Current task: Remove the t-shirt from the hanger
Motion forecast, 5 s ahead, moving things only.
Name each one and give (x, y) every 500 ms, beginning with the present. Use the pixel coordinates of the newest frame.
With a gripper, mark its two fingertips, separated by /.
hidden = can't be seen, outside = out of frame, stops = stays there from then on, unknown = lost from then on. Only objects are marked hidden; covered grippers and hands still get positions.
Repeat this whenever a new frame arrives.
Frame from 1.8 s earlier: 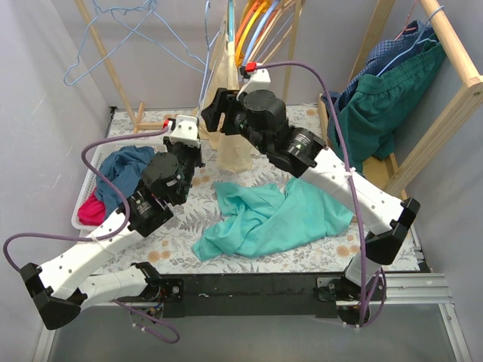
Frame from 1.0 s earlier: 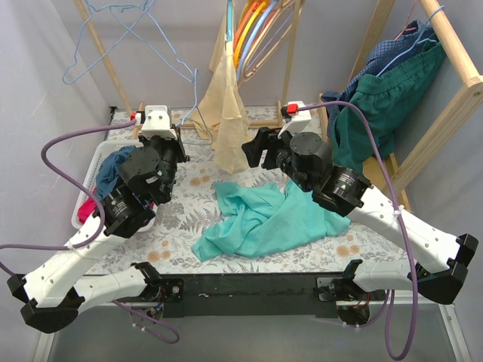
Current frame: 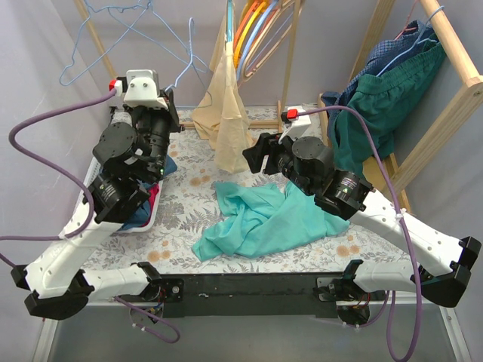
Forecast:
light blue wire hanger: (189, 79) (193, 58) (201, 37) (208, 23) (201, 24) (198, 27) (208, 44) stops
robot's left gripper: (169, 89)/(172, 89) (172, 71)/(175, 71) (177, 43)/(180, 43) (194, 35)/(197, 35) (184, 29)/(187, 29) (186, 29)/(189, 29) (168, 49)/(203, 47) (193, 31)/(233, 33) (216, 52)/(240, 54) (216, 53)/(232, 54) (221, 53)/(225, 54)
robot's right gripper: (245, 150)/(263, 146) (245, 151)/(264, 146) (243, 152)/(262, 147) (244, 155)/(263, 150) (244, 155)/(263, 151) (242, 157)/(260, 152) (242, 158)/(263, 153) (243, 168)/(268, 159) (251, 186)/(274, 177) stops

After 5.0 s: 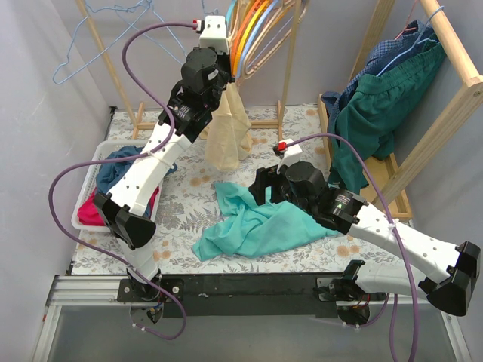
turquoise t-shirt: (272, 219) (272, 219) (272, 219) (271, 219) (269, 218) (236, 220) (169, 214) (145, 202) (126, 165) (134, 180) (136, 186)
pale yellow t-shirt: (226, 110) (224, 107) (220, 107) (218, 104) (212, 107) (211, 106) (210, 102) (208, 97) (207, 95) (211, 98) (208, 99)
teal plastic hanger with wavy bar: (229, 34) (226, 31) (223, 31) (219, 30) (210, 32) (209, 31) (208, 31) (207, 32) (207, 34) (214, 45) (211, 47)
robot's left gripper: (221, 55)/(225, 55) (220, 41)/(224, 41) (215, 44)/(219, 45) (208, 45)/(213, 45) (198, 48)/(203, 48) (198, 48)/(203, 48) (200, 47)/(205, 48) (188, 50)/(193, 50) (187, 55)/(193, 56) (194, 69)/(199, 70) (187, 70)/(192, 71)
robot's right gripper: (250, 187)/(272, 179) (250, 187)/(271, 180) (249, 189)/(271, 180) (256, 220)/(277, 208) (261, 221)/(265, 219) (238, 219)/(238, 219) (165, 197)/(165, 197) (134, 176)/(134, 176) (122, 124)/(122, 124) (136, 173)/(136, 173) (139, 192)/(145, 178)

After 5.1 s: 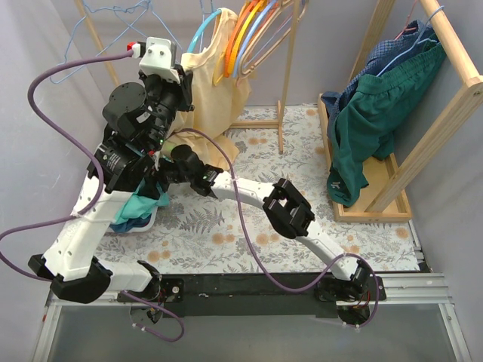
pale yellow t-shirt: (207, 100) (201, 103) (192, 114) (173, 150) (193, 183) (211, 207) (213, 207) (213, 208) (216, 210) (219, 212) (235, 206)
teal plastic hanger with wavy bar: (211, 47) (204, 48) (192, 58) (170, 92) (206, 144) (238, 190) (240, 194) (240, 198) (248, 198) (255, 199) (262, 195)
robot's left gripper: (187, 70)/(192, 71) (180, 70)/(185, 71) (156, 94)/(161, 95) (125, 134)/(130, 135) (168, 170)/(172, 173) (184, 201)/(187, 205) (185, 203)/(187, 207) (184, 206)/(187, 210) (189, 207)/(191, 211) (190, 197)/(197, 209) (164, 182)/(182, 196)
robot's right gripper: (139, 192)/(145, 178) (143, 185)/(153, 168) (175, 229)/(184, 207) (225, 238)/(236, 219) (250, 201)/(266, 180) (249, 180)/(264, 159) (243, 178)/(252, 164) (243, 188)/(255, 168) (241, 179)/(249, 166) (270, 181)/(270, 181) (282, 183)/(283, 182)

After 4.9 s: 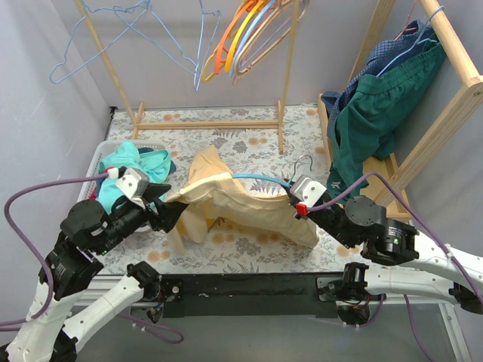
pale yellow t-shirt: (235, 205) (233, 211) (232, 210) (231, 208) (233, 210) (235, 214) (236, 216) (236, 216) (241, 217) stops
teal plastic hanger with wavy bar: (263, 195) (260, 196) (265, 193) (267, 183) (251, 180) (238, 187) (242, 202) (245, 210) (227, 198) (207, 176) (173, 150)
robot's left gripper: (172, 186)/(189, 200) (187, 188)/(196, 200) (181, 187)/(182, 188) (158, 175)/(160, 175) (172, 174)/(189, 179) (156, 172)/(182, 189) (178, 181)/(198, 199) (199, 206)/(200, 208) (179, 194)/(181, 196) (152, 179)/(156, 181) (117, 167)/(122, 168)
robot's right gripper: (281, 181)/(282, 180) (279, 184)/(280, 183) (289, 181)/(289, 180) (304, 181)/(305, 181) (277, 168)/(278, 167) (271, 170)/(271, 170) (268, 192)/(269, 191) (269, 195)/(270, 194) (274, 188)/(286, 171) (271, 199)/(284, 181) (267, 214)/(279, 199)

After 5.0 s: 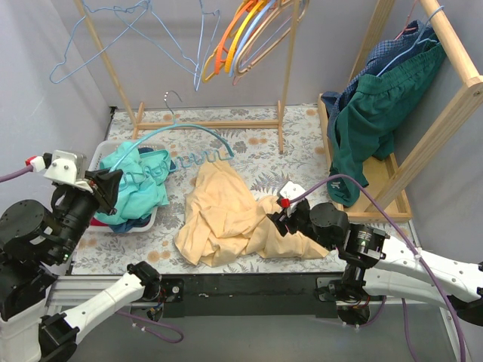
light blue wire hanger: (205, 44) (205, 44) (216, 42) (205, 43) stops
teal plastic hanger with wavy bar: (172, 149) (155, 100) (162, 79) (163, 63) (162, 45) (183, 27) (192, 18) (175, 16) (189, 31) (184, 35) (183, 36)
robot's left gripper: (117, 167)/(122, 168) (103, 131)/(108, 132) (116, 113)/(121, 114) (125, 93)/(130, 93) (132, 74)/(137, 74) (155, 56)/(160, 56) (165, 47)/(169, 47) (144, 37)/(149, 37) (149, 55)/(165, 56) (99, 77)/(142, 78) (179, 184)/(203, 183)
robot's right gripper: (267, 214)/(279, 199) (266, 214)/(278, 200) (266, 214)/(278, 200) (267, 215)/(278, 201) (267, 215)/(278, 202) (266, 216)/(278, 202) (264, 219)/(275, 205) (259, 223)/(268, 209) (258, 223)/(269, 208) (258, 222)/(274, 205) (265, 215)/(285, 204)

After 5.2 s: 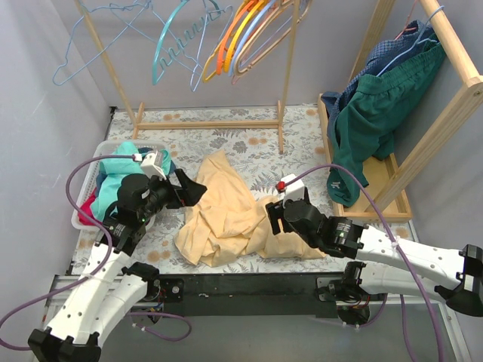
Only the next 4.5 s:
pale yellow t-shirt: (240, 219) (240, 219) (242, 218) (245, 217) (240, 210) (207, 181) (147, 153) (104, 144) (104, 163) (127, 167)
robot's left gripper: (184, 189)/(206, 187) (209, 219)/(234, 220) (210, 217)/(236, 217) (222, 217)/(224, 217) (221, 215)/(224, 215) (186, 152)/(189, 151) (107, 107)/(112, 105) (62, 107)/(67, 104) (99, 127)/(103, 125) (107, 161)/(110, 159)
robot's right gripper: (269, 215)/(290, 205) (274, 212)/(295, 204) (275, 211)/(297, 203) (276, 211)/(297, 203) (281, 211)/(301, 203) (279, 209)/(299, 201) (272, 208)/(291, 198) (267, 208)/(286, 197) stops

